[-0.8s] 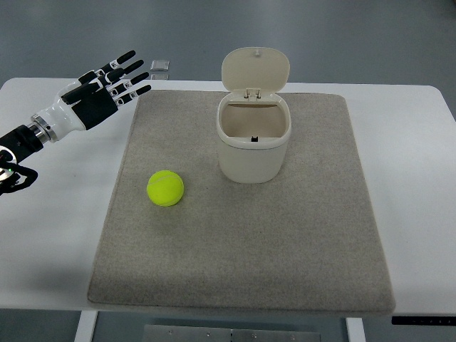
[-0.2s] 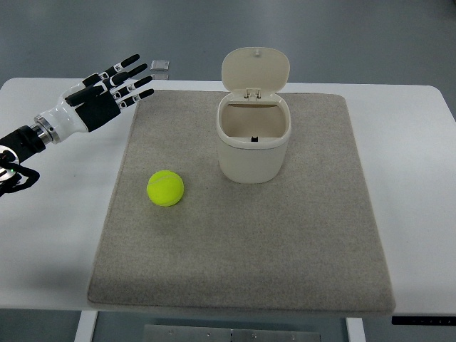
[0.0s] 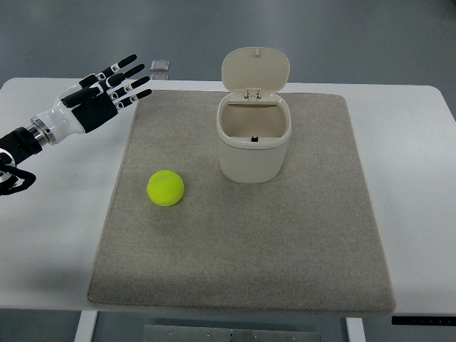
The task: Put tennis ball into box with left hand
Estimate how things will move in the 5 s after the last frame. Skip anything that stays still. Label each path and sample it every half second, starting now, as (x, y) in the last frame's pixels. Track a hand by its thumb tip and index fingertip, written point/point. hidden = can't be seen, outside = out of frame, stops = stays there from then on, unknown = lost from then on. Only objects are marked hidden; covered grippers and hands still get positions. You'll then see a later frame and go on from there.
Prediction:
yellow tennis ball: (165, 188) (165, 188) (165, 188) (165, 188) (164, 188) (163, 188) (152, 137) (198, 111) (230, 113) (251, 119) (255, 126)
black and white robot hand: (124, 76)/(135, 56) (128, 131)/(146, 85) (127, 180)/(163, 127) (134, 203)/(182, 159) (145, 207)/(187, 175) (154, 207)/(185, 188) (141, 156)/(177, 137) (185, 129)/(225, 115) (216, 130)/(255, 117) (231, 135)/(270, 116) (212, 138)/(255, 97)

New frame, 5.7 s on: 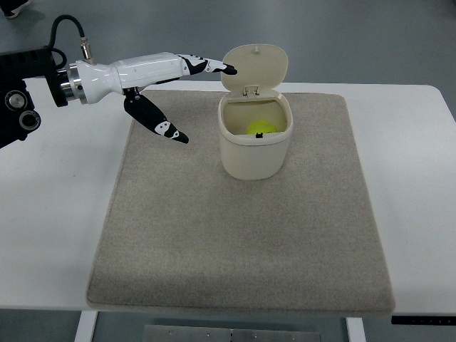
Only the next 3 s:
black and white robot hand: (187, 141)/(236, 72) (167, 123)/(182, 55) (164, 115)/(167, 66) (149, 90)/(154, 68) (138, 76)/(146, 61) (130, 75)/(138, 59) (122, 73)/(130, 57)

